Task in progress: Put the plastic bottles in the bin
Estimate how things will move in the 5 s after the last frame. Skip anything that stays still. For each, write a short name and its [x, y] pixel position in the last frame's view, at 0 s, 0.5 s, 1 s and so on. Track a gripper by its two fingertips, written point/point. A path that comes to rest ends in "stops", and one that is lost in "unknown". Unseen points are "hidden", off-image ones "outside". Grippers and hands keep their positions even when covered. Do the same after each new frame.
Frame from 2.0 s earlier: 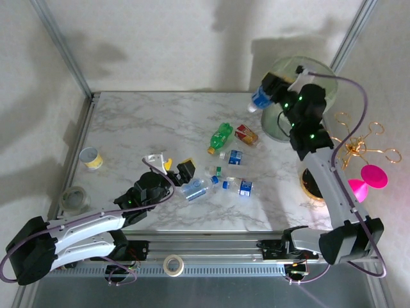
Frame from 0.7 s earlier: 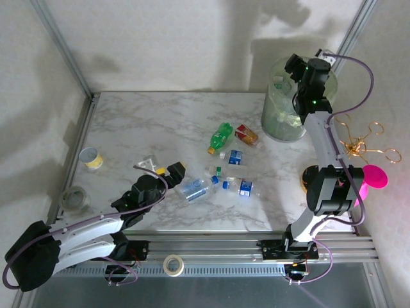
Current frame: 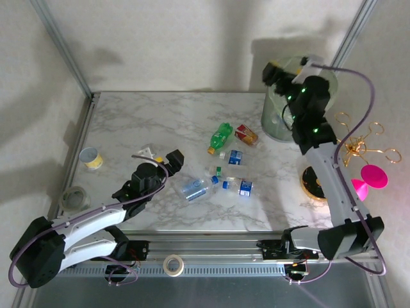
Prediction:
blue-capped bottle with dark blue label: [242, 187] [242, 187] [242, 187] [242, 188] [241, 191] [240, 197] [235, 183] [226, 141] [279, 77] [292, 70] [297, 75]
right gripper: [268, 65]/[295, 68] [215, 141]/[225, 133] [215, 188]/[218, 169] [223, 197]/[227, 178] [227, 201]/[235, 184] [227, 201]/[240, 189] [225, 189]/[239, 180] [217, 147]/[232, 141] [269, 76]/[287, 78] [285, 65]/[301, 72] [287, 70]/[303, 79]

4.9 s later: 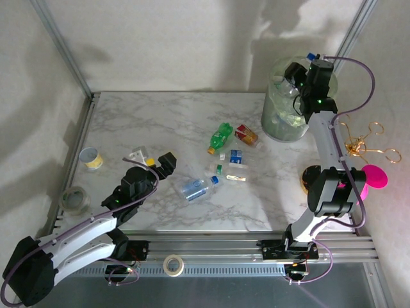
blue-capped bottle with dark blue label: [297, 74] [302, 81] [307, 88] [309, 92] stops
blue-capped bottle with pale blue label: [197, 189] [197, 189] [197, 189] [197, 189] [198, 189] [199, 189] [200, 185] [198, 175] [196, 162] [197, 159] [206, 151]
left gripper: [151, 158]/[171, 152] [165, 164]/[181, 164] [179, 170]/[191, 177] [190, 176]/[200, 188] [193, 181]/[205, 195] [192, 185]/[205, 197] [192, 187]/[204, 194] [188, 181]/[203, 187] [186, 173]/[203, 176] [187, 171]/[206, 174] [178, 170]/[202, 172]
right gripper: [289, 67]/[306, 76] [271, 95]/[286, 100] [253, 122]/[267, 123] [235, 143]/[248, 142] [223, 151]/[236, 149] [223, 150]/[236, 149] [222, 151]/[235, 150] [215, 154]/[227, 150] [199, 158]/[209, 150] [193, 159]/[202, 152] [201, 151]/[210, 147]

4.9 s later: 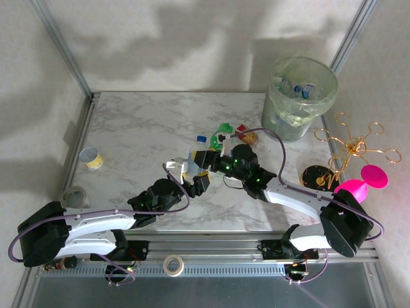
blue-capped bottle with pale blue label: [197, 158] [228, 132] [266, 102] [300, 77] [298, 80] [294, 89] hidden [290, 93] stops
left gripper: [184, 171]/[209, 175] [162, 167]/[184, 164] [149, 166]/[170, 160] [149, 170]/[170, 164] [147, 169]/[168, 163] [147, 166]/[168, 159] [150, 161]/[171, 154] [153, 158]/[174, 152] [153, 157]/[173, 150] stops
right gripper: [193, 158]/[201, 153] [222, 129]/[234, 129] [260, 95]/[273, 100] [295, 66]/[308, 76] [291, 65]/[307, 74] [285, 63]/[306, 70] [246, 98]/[266, 97] [217, 157]/[225, 144] [217, 183]/[221, 164] [219, 185]/[224, 165] [219, 186]/[225, 167]

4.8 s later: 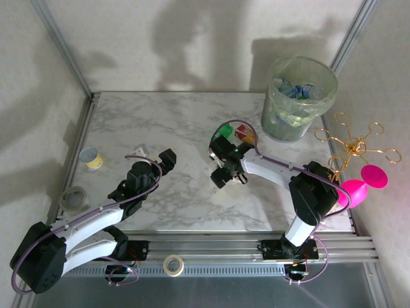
clear bottle with green neck band: [229, 173] [228, 174] [226, 175] [235, 158] [260, 115] [284, 72] [295, 68] [295, 87] [296, 90] stops
left gripper: [151, 157]/[171, 150] [151, 157]/[171, 150] [150, 157]/[171, 150] [148, 158]/[169, 151] [144, 161]/[164, 153] [139, 164]/[159, 155] [135, 167]/[155, 157] [135, 168]/[154, 158] [140, 166]/[160, 158] [147, 160]/[167, 155] [150, 158]/[170, 152]
right gripper: [218, 186]/[224, 166] [220, 187]/[227, 169] [221, 187]/[230, 173] [231, 170]/[242, 159] [251, 125]/[266, 120] [272, 81]/[291, 82] [282, 72]/[300, 75] [282, 71]/[307, 74] [237, 99]/[252, 95] [213, 160]/[222, 145] [222, 168]/[229, 151]

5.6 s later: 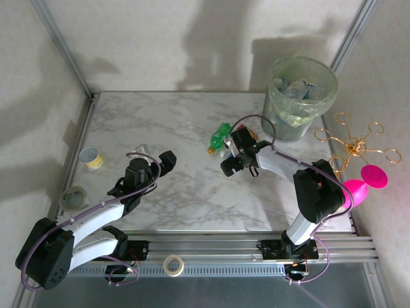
white-capped bottle with dark blue label: [234, 162] [232, 165] [231, 164] [233, 143] [250, 116] [275, 92] [299, 68] [295, 71] stops
left gripper: [151, 157]/[172, 151] [151, 157]/[172, 151] [151, 157]/[172, 151] [151, 156]/[172, 150] [152, 156]/[173, 151] [152, 158]/[173, 154] [152, 160]/[174, 157] [170, 153]/[189, 153] [206, 142]/[220, 150] [215, 137]/[229, 146] [213, 139]/[224, 146]
right gripper: [226, 176]/[236, 157] [227, 181]/[239, 168] [228, 181]/[240, 170] [228, 163]/[242, 154] [241, 134]/[257, 129] [262, 105]/[280, 103] [283, 76]/[302, 77] [282, 72]/[306, 73] [238, 131]/[253, 129] [242, 149]/[256, 147] [241, 148]/[255, 146]

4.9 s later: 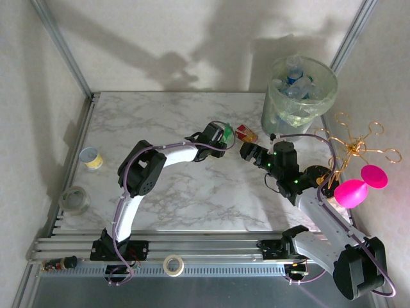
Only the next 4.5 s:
green bottle with yellow cap: [222, 137] [217, 135] [217, 148] [219, 148] [221, 148] [256, 118] [293, 86] [298, 75] [290, 78] [291, 77]
left gripper: [215, 139]/[225, 146] [209, 139]/[220, 146] [206, 157]/[218, 162] [202, 158]/[219, 163] [198, 158]/[221, 165] [186, 155]/[209, 158] [173, 152]/[196, 150] [168, 151]/[191, 147] [162, 150]/[184, 145] [155, 151]/[177, 144]
right gripper: [242, 148]/[256, 147] [240, 145]/[254, 143] [224, 143]/[236, 138] [223, 142]/[234, 137] [222, 141]/[231, 137] [254, 110]/[265, 111] [289, 76]/[302, 83] [293, 65]/[310, 73] [288, 62]/[309, 67] [257, 89]/[275, 89]

